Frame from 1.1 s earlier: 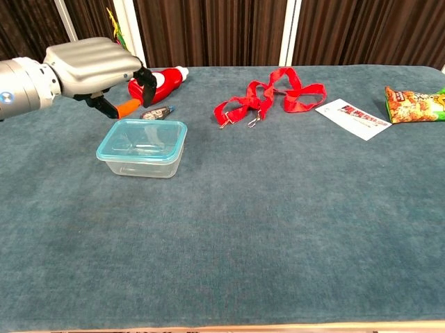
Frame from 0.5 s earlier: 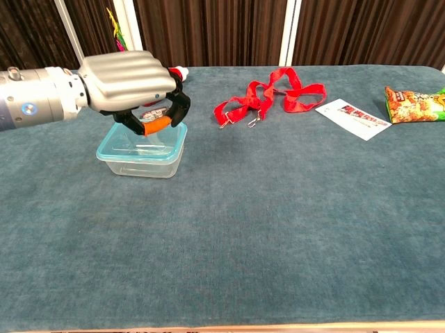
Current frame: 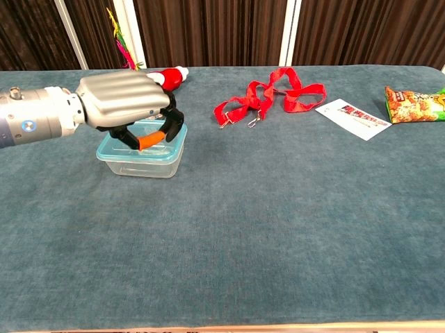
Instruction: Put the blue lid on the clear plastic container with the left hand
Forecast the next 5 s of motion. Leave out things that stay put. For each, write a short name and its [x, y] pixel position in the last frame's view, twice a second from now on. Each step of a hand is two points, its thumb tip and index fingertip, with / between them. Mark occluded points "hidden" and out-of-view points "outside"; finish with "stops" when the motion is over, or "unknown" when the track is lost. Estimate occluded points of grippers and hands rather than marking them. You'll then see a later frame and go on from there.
five-fingered robot hand: [164, 134]/[168, 142] [161, 145]/[164, 153] [161, 147]/[164, 155] [160, 152]/[160, 160] [161, 153]/[161, 162] [161, 155]/[161, 162] [163, 158]/[163, 165] [163, 161]/[163, 168] [162, 161]/[161, 168] [157, 151]/[161, 158] [147, 112]/[150, 112]

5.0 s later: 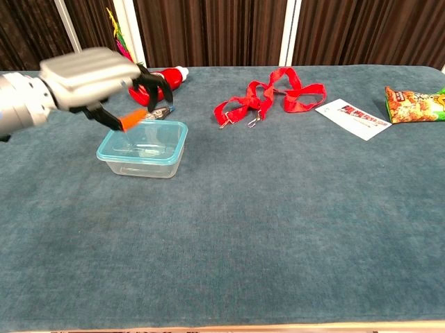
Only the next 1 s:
robot's left hand: [152, 107] outside outside

